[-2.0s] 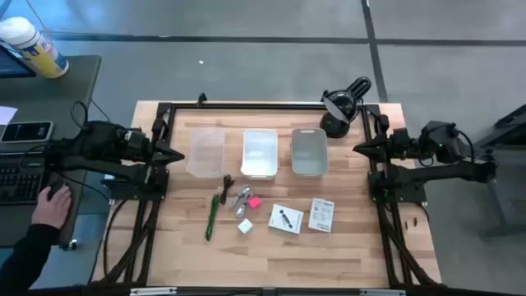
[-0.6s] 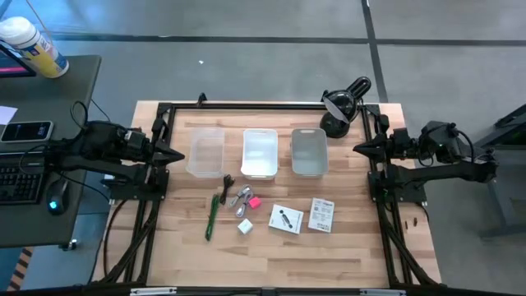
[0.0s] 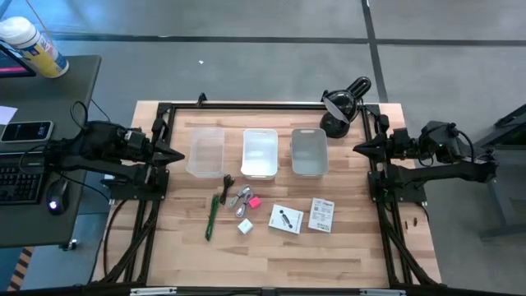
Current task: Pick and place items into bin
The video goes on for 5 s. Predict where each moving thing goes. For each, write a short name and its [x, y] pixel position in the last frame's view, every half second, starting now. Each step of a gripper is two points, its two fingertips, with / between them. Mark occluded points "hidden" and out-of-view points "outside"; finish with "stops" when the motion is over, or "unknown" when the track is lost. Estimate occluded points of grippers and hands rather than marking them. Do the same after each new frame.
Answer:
robot's left gripper: [187, 157]/[187, 157] [188, 154]/[188, 154] [192, 146]/[192, 146] [183, 148]/[183, 149] [209, 166]/[209, 166] [244, 211]/[244, 211] [216, 210]/[216, 210] [214, 213]/[216, 225] [204, 213]/[213, 223] [209, 209]/[219, 216] [210, 209]/[219, 217]
robot's right gripper: [352, 148]/[352, 148] [352, 148]/[352, 148] [352, 148]/[352, 148] [366, 123]/[366, 123] [352, 138]/[352, 138] [337, 167]/[336, 164] [314, 162]/[313, 160] [319, 178]/[313, 168] [336, 162]/[333, 150] stops

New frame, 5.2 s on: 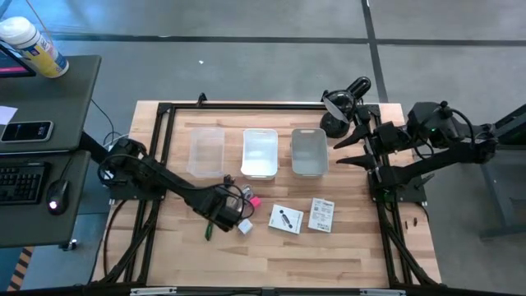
green cable: [212, 217] [212, 217] [214, 218] [208, 216] [204, 205] [204, 179] [207, 155] [209, 136] [207, 141] [208, 145] [209, 152]
robot's left gripper: [208, 209]/[217, 216] [209, 213]/[218, 220] [211, 217]/[216, 220] [207, 215]/[208, 216] [205, 205]/[205, 205] [208, 175]/[208, 175] [209, 141]/[209, 141] [209, 136]/[209, 137] [208, 142]/[208, 142] [209, 144]/[209, 145] [207, 143]/[210, 146]

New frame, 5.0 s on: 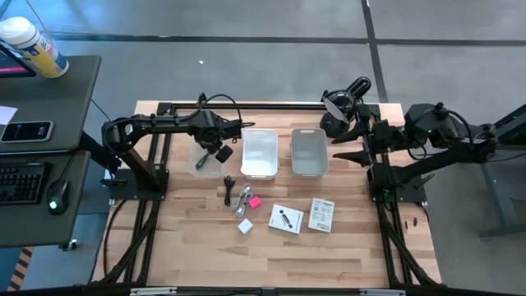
robot's left gripper: [207, 143]/[210, 146] [204, 142]/[212, 148] [218, 140]/[223, 147] [233, 165]/[233, 175] [228, 189]/[224, 199] [209, 196]/[206, 207] [198, 196]/[194, 207] [215, 209]/[215, 218] [223, 197]/[226, 201] [237, 199]/[239, 208] [242, 222]/[241, 230]
robot's right gripper: [333, 154]/[331, 144] [333, 154]/[331, 144] [333, 154]/[331, 144] [333, 158]/[331, 147] [333, 159]/[331, 149] [334, 163]/[331, 153] [304, 172]/[303, 163] [296, 184]/[293, 175] [314, 182]/[311, 173] [326, 180]/[322, 171] [327, 180]/[323, 171]

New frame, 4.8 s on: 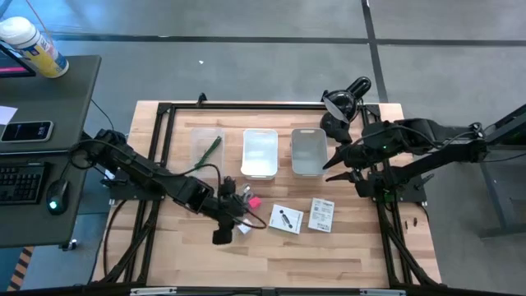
robot's left gripper: [241, 217]/[240, 225] [239, 223]/[239, 233] [219, 204]/[226, 216] [222, 189]/[229, 195] [223, 192]/[229, 198] [223, 192]/[231, 199] [226, 194]/[234, 201] [227, 195]/[232, 199] [227, 197]/[232, 201] [228, 198]/[230, 200] [228, 199]/[228, 200]

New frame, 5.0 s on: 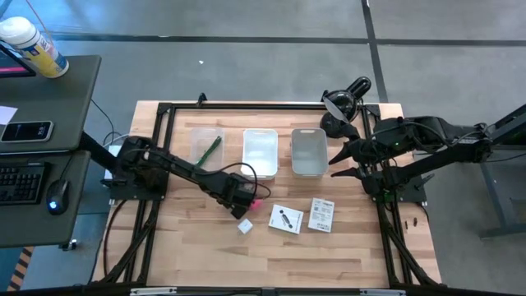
black cable: hidden hidden [220, 177] [219, 160] [213, 152] [211, 152] [210, 154] [206, 157] hidden [205, 156] [205, 156]
robot's left gripper: [228, 199]/[228, 200] [221, 199]/[222, 199] [220, 192]/[220, 192] [216, 170]/[216, 170] [204, 151]/[204, 151] [203, 155]/[204, 155] [200, 153]/[203, 156] [207, 150]/[214, 157] [230, 179]/[229, 188] [236, 196]/[235, 203] [237, 197]/[236, 208]
robot's right gripper: [331, 175]/[328, 166] [330, 172]/[327, 163] stops

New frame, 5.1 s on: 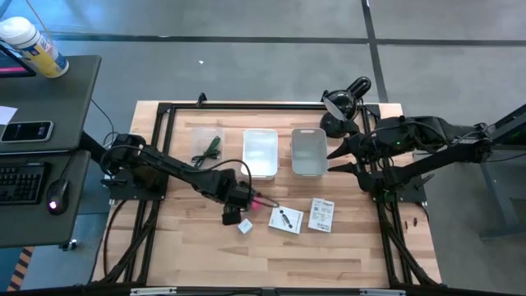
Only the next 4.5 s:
gray cable: hidden hidden hidden hidden hidden hidden [238, 195] [229, 186] hidden hidden
robot's left gripper: [235, 194]/[236, 206] [237, 190]/[240, 200] [236, 193]/[238, 202] [238, 192]/[240, 202] [238, 194]/[239, 203] [238, 200]/[238, 201] [235, 195]/[236, 196] [227, 185]/[227, 185] [207, 149]/[207, 149] [207, 141]/[208, 141]

